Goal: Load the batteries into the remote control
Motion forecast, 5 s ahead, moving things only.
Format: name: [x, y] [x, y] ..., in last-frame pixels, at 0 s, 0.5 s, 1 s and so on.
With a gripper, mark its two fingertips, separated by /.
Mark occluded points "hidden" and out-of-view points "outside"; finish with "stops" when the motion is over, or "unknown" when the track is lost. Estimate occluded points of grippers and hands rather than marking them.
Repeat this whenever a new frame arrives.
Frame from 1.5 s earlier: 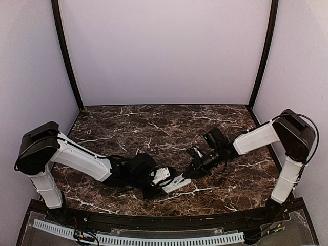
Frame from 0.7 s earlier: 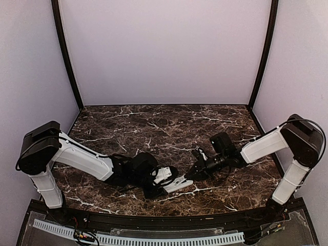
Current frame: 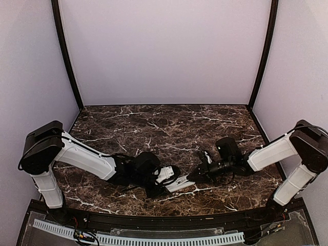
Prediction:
robot's left gripper: [166, 184]/[169, 194] [166, 184]/[169, 194] [166, 184]/[169, 194] [166, 184]/[169, 194] [166, 184]/[169, 193] [173, 180]/[178, 191] [178, 175]/[182, 184] [180, 178]/[183, 185] [181, 178]/[183, 184] stops

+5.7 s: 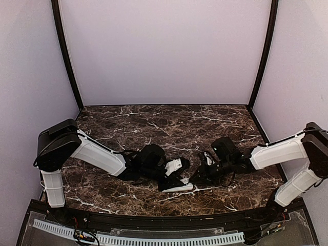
robot's left gripper: [182, 181]/[183, 186] [182, 181]/[183, 186] [182, 182]/[183, 186] [181, 181]/[182, 187] [180, 181]/[182, 188] [180, 181]/[181, 190] [177, 181]/[179, 193] [166, 180]/[168, 194] [164, 182]/[166, 194] stops

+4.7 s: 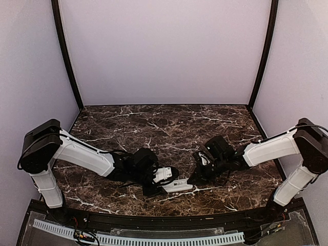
white remote control: [177, 186] [178, 186] [178, 186] [178, 186] [179, 186] [179, 186] [179, 186] [179, 186] [179, 186] [175, 183] [165, 157]
robot's left gripper: [164, 183]/[166, 194] [165, 184]/[166, 194] [166, 183]/[167, 194] [165, 183]/[167, 194] [166, 183]/[168, 194] [164, 177]/[167, 193] [128, 133]/[142, 143] [117, 138]/[134, 145] [118, 138]/[134, 146] [119, 138]/[134, 145] [122, 129]/[132, 141]
robot's right gripper: [188, 183]/[188, 183] [188, 183]/[190, 183] [189, 178]/[192, 178] [185, 180]/[185, 180] [184, 180]/[184, 180] [178, 163]/[188, 161] [167, 184]/[170, 163] [167, 200]/[165, 180] [170, 194]/[169, 182] [170, 193]/[169, 184] [159, 143]/[161, 134]

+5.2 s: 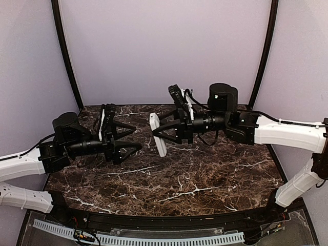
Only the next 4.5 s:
white remote control: [158, 135] [155, 125] [155, 124] [153, 124] [152, 151] [155, 155] stops
robot's left gripper: [135, 129]/[141, 146] [152, 123]/[154, 142] [157, 127]/[160, 138] [150, 131]/[160, 133] [147, 158]/[157, 157] [152, 160]/[162, 159] [149, 163]/[164, 162] [147, 161]/[164, 160] [113, 119]/[133, 115] [67, 132]/[86, 128]
robot's right gripper: [154, 132]/[154, 123] [152, 122]/[151, 113] [152, 121]/[150, 111] [159, 117]/[175, 110] [174, 128]/[194, 123] [175, 131]/[195, 126] [175, 134]/[195, 128] [176, 133]/[197, 127] [223, 117]/[241, 119] [241, 136]/[257, 143]

